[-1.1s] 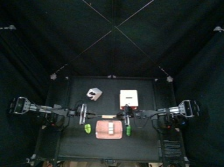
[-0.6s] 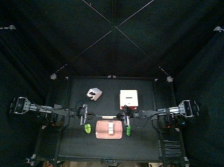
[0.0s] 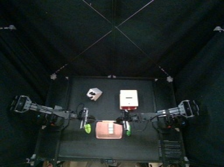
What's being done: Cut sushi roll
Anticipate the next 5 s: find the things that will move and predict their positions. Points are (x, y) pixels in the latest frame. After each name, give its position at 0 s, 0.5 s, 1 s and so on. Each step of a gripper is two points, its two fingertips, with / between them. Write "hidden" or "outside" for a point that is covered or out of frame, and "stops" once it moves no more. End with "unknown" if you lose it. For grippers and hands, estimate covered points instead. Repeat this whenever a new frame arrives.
robot's left gripper: (97, 120)/(96, 123) (98, 122)/(97, 126) (99, 122)/(98, 126) (99, 122)/(98, 126) (99, 123)/(98, 126) (99, 123)/(98, 126) (99, 123)/(98, 127) (99, 123)/(98, 127) (99, 124)/(98, 127) stops

